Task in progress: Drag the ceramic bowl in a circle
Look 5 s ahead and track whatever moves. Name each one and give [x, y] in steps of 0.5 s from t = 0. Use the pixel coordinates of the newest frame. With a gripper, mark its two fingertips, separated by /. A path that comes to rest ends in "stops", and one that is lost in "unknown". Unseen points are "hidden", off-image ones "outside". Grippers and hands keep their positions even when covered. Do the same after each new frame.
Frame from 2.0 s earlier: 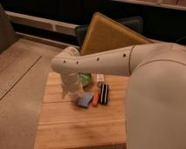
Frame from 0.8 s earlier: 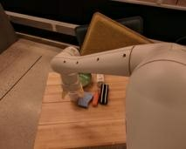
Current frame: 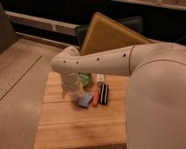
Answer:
robot's right gripper: [65, 98]/[83, 96] [74, 78]/[91, 74] [81, 69]/[98, 63] [86, 68]/[102, 64] [87, 64]/[101, 62] [86, 64]/[100, 62] [86, 67]/[100, 65] [83, 70]/[96, 70] [84, 75]/[97, 76] [80, 71]/[92, 71] [82, 74]/[94, 74]

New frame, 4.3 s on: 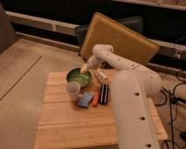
green ceramic bowl: [79, 78] [79, 78] [78, 78] [78, 78] [81, 76] [82, 75] [80, 74] [78, 73] [78, 74] [83, 75] [87, 76]
small white bottle: [101, 75] [102, 75] [103, 74] [104, 73] [104, 73] stops
robot's right gripper: [81, 73]/[93, 73] [82, 73]/[93, 73] [84, 76]/[94, 76] [89, 78]/[91, 78] [90, 73]/[91, 73] [96, 72]/[97, 72] [97, 71]/[98, 71] [88, 69]/[88, 69] [87, 72]/[88, 72] [96, 74]/[97, 74] [97, 71]/[98, 71]

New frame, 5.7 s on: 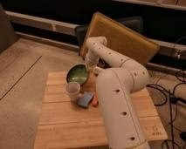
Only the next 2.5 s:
green ceramic bowl: [78, 75] [86, 78] [88, 78] [83, 75] [80, 75] [82, 78]
robot's right gripper: [88, 71]/[89, 71] [94, 74]/[95, 74] [101, 72]/[101, 72] [92, 69]/[93, 69] [87, 72]/[94, 70] [84, 74]/[99, 72]

